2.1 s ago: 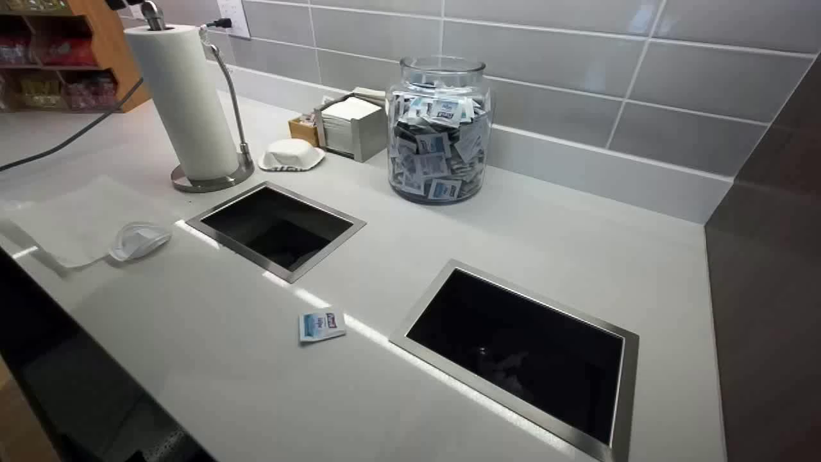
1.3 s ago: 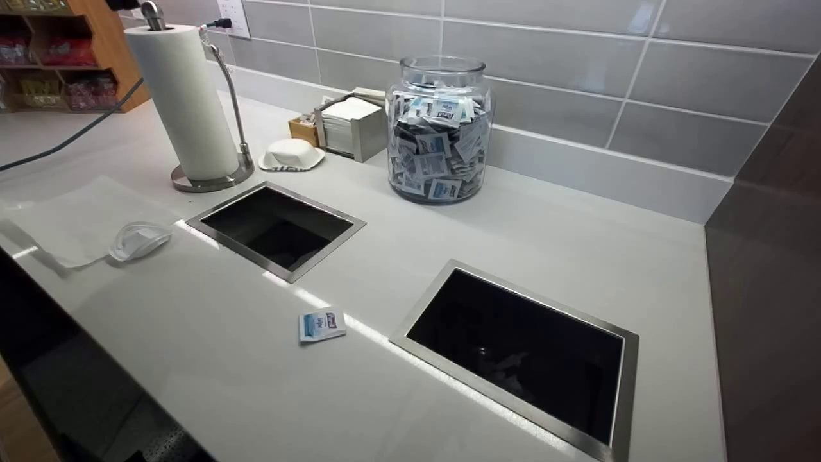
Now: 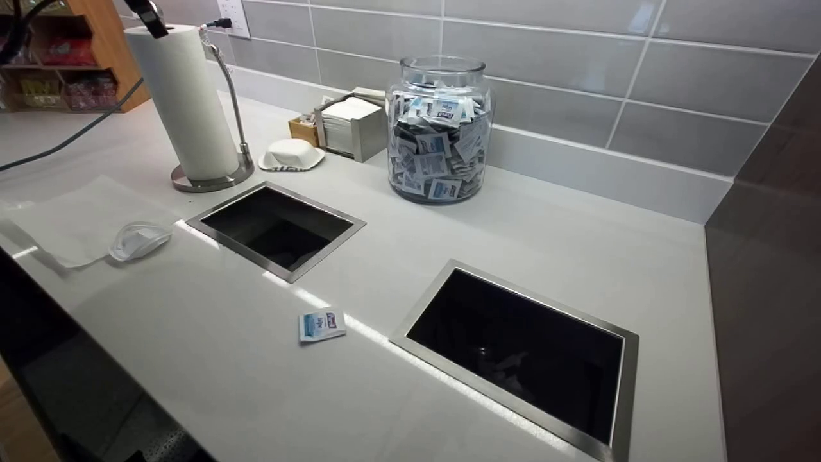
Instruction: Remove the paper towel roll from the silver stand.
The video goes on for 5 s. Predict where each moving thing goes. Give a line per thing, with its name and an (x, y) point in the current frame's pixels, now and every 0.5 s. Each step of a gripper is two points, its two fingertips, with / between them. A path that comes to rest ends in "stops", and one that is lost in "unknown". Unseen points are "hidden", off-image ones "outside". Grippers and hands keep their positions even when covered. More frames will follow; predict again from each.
white paper towel roll: (186, 103) (186, 103) (186, 103) (186, 103) (186, 103) (185, 102) (182, 100) (178, 90) (173, 74) (163, 52) (153, 32)
black robot gripper: (160, 36)/(150, 22) (163, 43)/(154, 26) (168, 45)/(156, 28) (170, 49)/(159, 33) (168, 48)/(161, 36) (165, 44)/(160, 36) (161, 41)/(157, 34) (157, 30)/(153, 22) outside outside outside

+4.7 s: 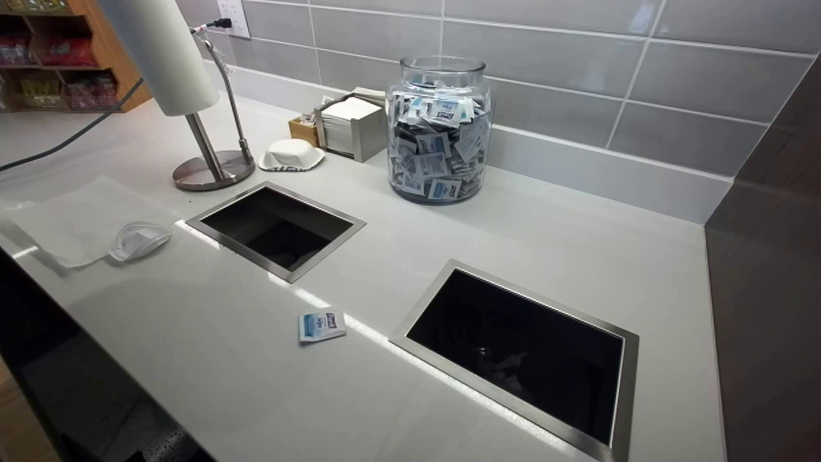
white paper towel roll: (158, 41) (150, 25) (146, 15) (145, 9) (144, 3) hidden hidden (64, 5) (63, 24) (69, 51) (82, 68)

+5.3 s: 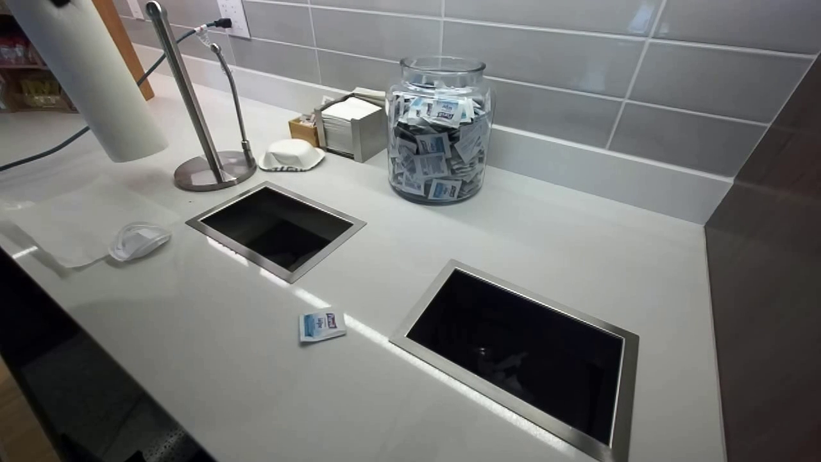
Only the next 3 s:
white paper towel roll: (91, 73) (94, 84) (97, 96) (96, 104) stops
black robot gripper: (63, 5)/(58, 0) (68, 19)/(62, 12) (73, 32)/(66, 25) (75, 35)/(59, 28) (70, 18)/(40, 14) (56, 3)/(28, 0) outside

